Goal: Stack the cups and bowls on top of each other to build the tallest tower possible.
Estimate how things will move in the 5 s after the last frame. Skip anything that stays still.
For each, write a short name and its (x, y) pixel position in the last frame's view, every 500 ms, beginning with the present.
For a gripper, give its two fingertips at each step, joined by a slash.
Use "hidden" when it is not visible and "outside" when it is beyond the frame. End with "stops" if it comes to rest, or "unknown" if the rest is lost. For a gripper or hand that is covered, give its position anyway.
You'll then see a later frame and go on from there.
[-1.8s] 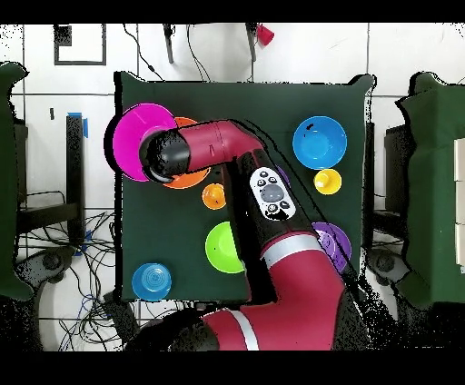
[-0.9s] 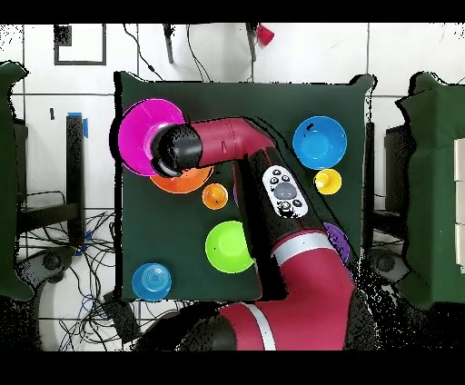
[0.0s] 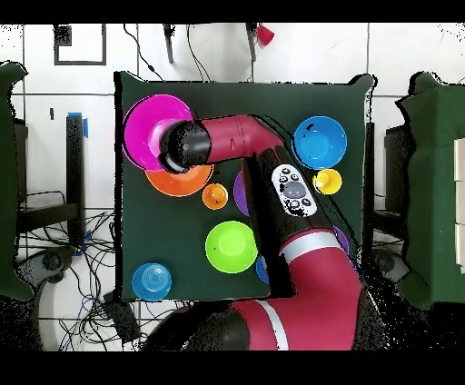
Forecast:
large pink bowl: (161, 133) (170, 127) (160, 142) (155, 153) (156, 163) (160, 166) (164, 166) (166, 164) (168, 164) (170, 161) (172, 156)
large orange bowl: (179, 161) (169, 169) (169, 168) (169, 168) (168, 169) (167, 168) (166, 167) (167, 163) (169, 162) (172, 160) (174, 156)
gripper: (186, 149)/(186, 149) (193, 148)/(193, 148) (186, 159)/(186, 159) (179, 172)/(179, 172) (176, 185)/(176, 185) (181, 189)/(181, 189) (185, 190)/(185, 190) (188, 185)/(188, 185) (190, 181)/(190, 181) (193, 175)/(193, 175) (197, 162)/(197, 162)

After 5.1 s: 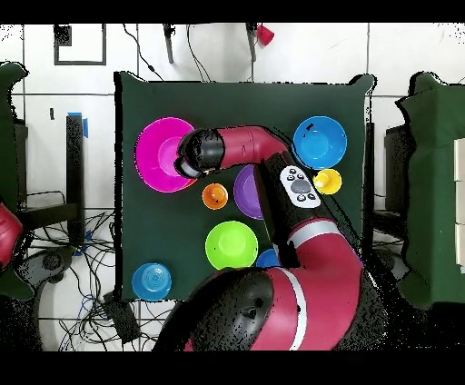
large pink bowl: (172, 155) (171, 151) (170, 145) (168, 139) (168, 135) (168, 133) (169, 130) (171, 128) (175, 120) (179, 116) (185, 115)
large orange bowl: (174, 155) (173, 152) (172, 146) (171, 140) (170, 136) (170, 134) (171, 132) (173, 129) (177, 122) (182, 118) (187, 118)
gripper: (197, 160)/(197, 160) (196, 155)/(196, 155) (195, 145)/(195, 145) (194, 137)/(194, 137) (194, 133)/(194, 133) (194, 133)/(194, 133) (195, 132)/(195, 132) (196, 130)/(196, 130) (201, 124)/(201, 124) (205, 120)/(205, 120) (210, 119)/(210, 119)

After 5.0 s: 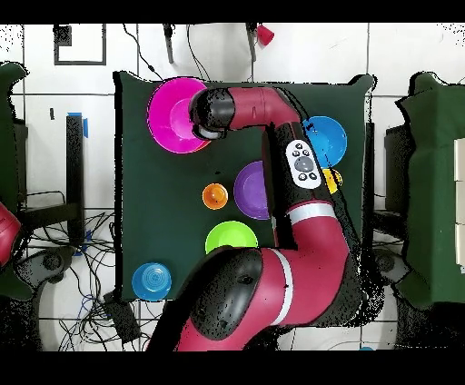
large pink bowl: (185, 115) (188, 114) (195, 113) (203, 112) (204, 112) (205, 112) (206, 111) (210, 110) (212, 109) (213, 108) (221, 107)
large orange bowl: (187, 118) (190, 117) (197, 115) (205, 114) (206, 114) (206, 114) (208, 113) (211, 112) (214, 112) (216, 111) (223, 110)
gripper: (210, 119)/(210, 119) (213, 117)/(213, 117) (223, 116)/(223, 116) (230, 116)/(230, 116) (230, 116)/(230, 116) (230, 116)/(230, 116) (232, 115)/(232, 115) (236, 115)/(236, 115) (237, 115)/(237, 115) (234, 115)/(243, 117) (237, 113)/(250, 116)

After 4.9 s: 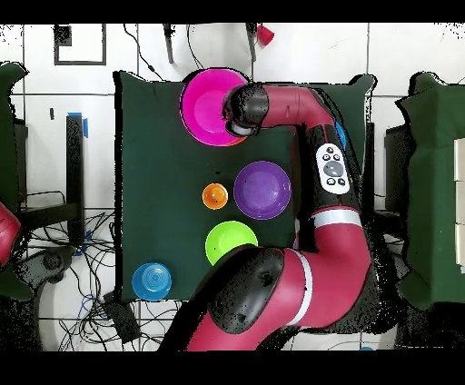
large pink bowl: (219, 107) (230, 106) (228, 110) (229, 109) (233, 114) stops
large orange bowl: (221, 110) (232, 110) (231, 113) (230, 112) hidden hidden hidden hidden hidden hidden hidden
gripper: (235, 114)/(249, 117) (246, 115)/(259, 118) (247, 116)/(261, 118) (245, 122)/(259, 124) (249, 134)/(263, 136) (247, 144)/(261, 145) (244, 146)/(258, 147) (234, 160)/(248, 161) (213, 194)/(227, 195) (206, 223)/(220, 223) (218, 221)/(231, 223)

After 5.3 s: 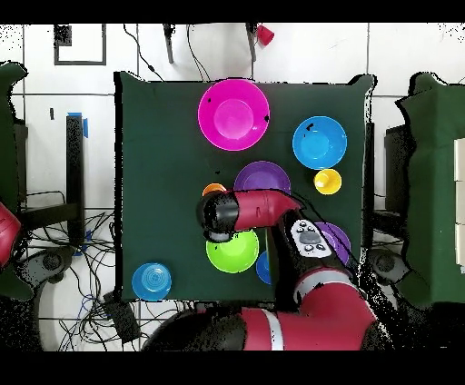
lime green bowl: (232, 247) (224, 237) (219, 235) (221, 232) (225, 230) (229, 231) (232, 232) (234, 231) (235, 229) (232, 228) (229, 227)
gripper: (214, 222)/(227, 224) (190, 228)/(203, 228) (182, 226)/(195, 226) (192, 232)/(205, 232) (199, 232)/(212, 233) (205, 233)/(210, 233) (210, 229)/(212, 229) (211, 228)/(212, 228) (211, 224)/(211, 224) (205, 221)/(205, 221) (202, 222)/(202, 222)

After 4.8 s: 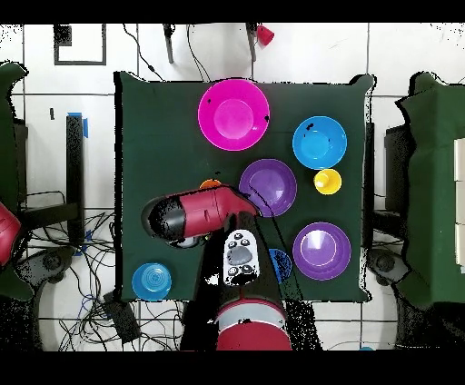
lime green bowl: (230, 227) (227, 227) (225, 219) (221, 204) (219, 190) (218, 178) (211, 167) (204, 164) (199, 164) (201, 166) (201, 167)
gripper: (203, 221)/(203, 221) (202, 224)/(202, 224) (199, 215)/(199, 215) (198, 199)/(198, 199) (198, 184)/(198, 184) (193, 173)/(193, 173) (188, 160)/(188, 160) (181, 151)/(181, 151) (177, 150)/(177, 150) (177, 156)/(177, 156) (177, 161)/(177, 161)

